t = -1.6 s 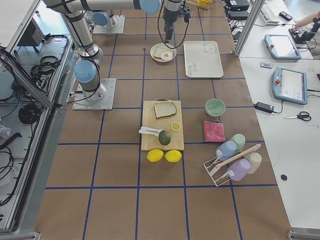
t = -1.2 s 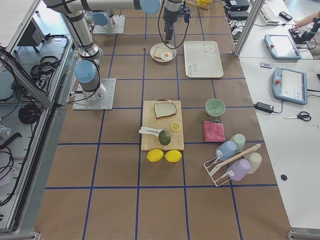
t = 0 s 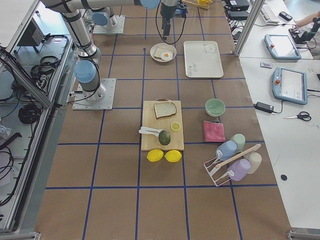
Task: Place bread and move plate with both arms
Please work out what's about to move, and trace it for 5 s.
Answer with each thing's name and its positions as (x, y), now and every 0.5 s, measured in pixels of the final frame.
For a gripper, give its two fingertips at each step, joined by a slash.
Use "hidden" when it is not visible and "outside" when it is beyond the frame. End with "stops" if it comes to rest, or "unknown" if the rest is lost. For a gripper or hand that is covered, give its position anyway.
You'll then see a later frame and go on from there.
robot's right gripper: (164, 30)/(164, 40) (164, 30)/(165, 40) (165, 30)/(166, 40) (168, 36)/(167, 46) (174, 52)/(172, 62) (176, 78)/(174, 86) (175, 93)/(173, 101) (174, 97)/(172, 104) (173, 100)/(171, 106) stops

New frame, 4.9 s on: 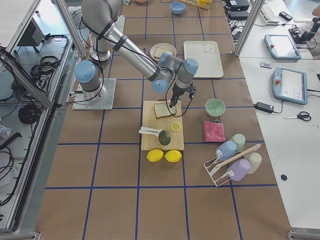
bread slice: (165, 110) (165, 110) (164, 112) (165, 106) (165, 98) (165, 78) (165, 53) (164, 45) (163, 46) stops
robot's right gripper: (172, 102)/(170, 107) (171, 103)/(170, 106) (170, 105)/(170, 106) (169, 102)/(169, 102) (170, 90)/(170, 91) (173, 69)/(173, 69) (171, 45)/(171, 45) (170, 37)/(170, 37) (169, 40)/(169, 40) (168, 42)/(167, 42) (170, 43)/(170, 43)

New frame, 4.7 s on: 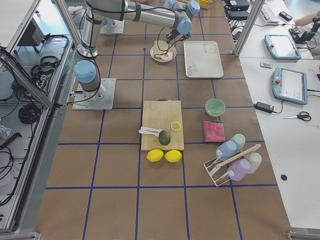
robot's left gripper: outside outside outside outside outside outside/(166, 3) (163, 14)/(166, 19) (159, 32)/(163, 38) (155, 38)/(159, 44) (155, 41)/(158, 46) (158, 45)/(159, 46)
robot's right gripper: (168, 43)/(167, 43) (172, 44)/(172, 44) (175, 44)/(170, 46) (181, 39)/(174, 46) (173, 32)/(172, 42) (169, 31)/(172, 40) (171, 33)/(173, 43) (170, 32)/(172, 42) stops

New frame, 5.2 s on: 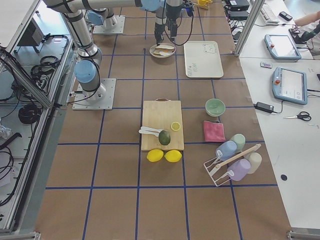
bread slice: (165, 48) (167, 49) (170, 50) (176, 49) (182, 48) (191, 47) (201, 48) (202, 52) (203, 55) stops
round cream plate: (162, 50) (165, 51) (168, 52) (174, 50) (180, 49) (189, 49) (198, 51) (200, 54) (201, 57) stops
bread slice with fried egg: (162, 52) (165, 53) (168, 54) (174, 52) (180, 51) (189, 51) (198, 53) (200, 56) (201, 59) stops
robot's left gripper: (158, 45)/(159, 46) (160, 45)/(161, 45) (163, 44)/(163, 44) (168, 42)/(169, 42) (174, 40)/(174, 41) (185, 41)/(185, 41) (194, 43)/(194, 43) (196, 47)/(196, 47) (196, 48)/(196, 48) (195, 48)/(196, 49) (193, 42)/(198, 44)

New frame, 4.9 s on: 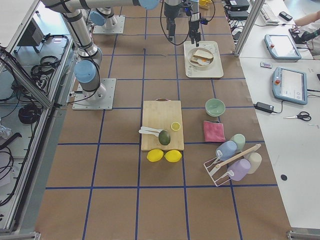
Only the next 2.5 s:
robot's left gripper: (194, 44)/(198, 46) (187, 32)/(192, 35) (176, 16)/(179, 20) outside/(174, 3) outside outside

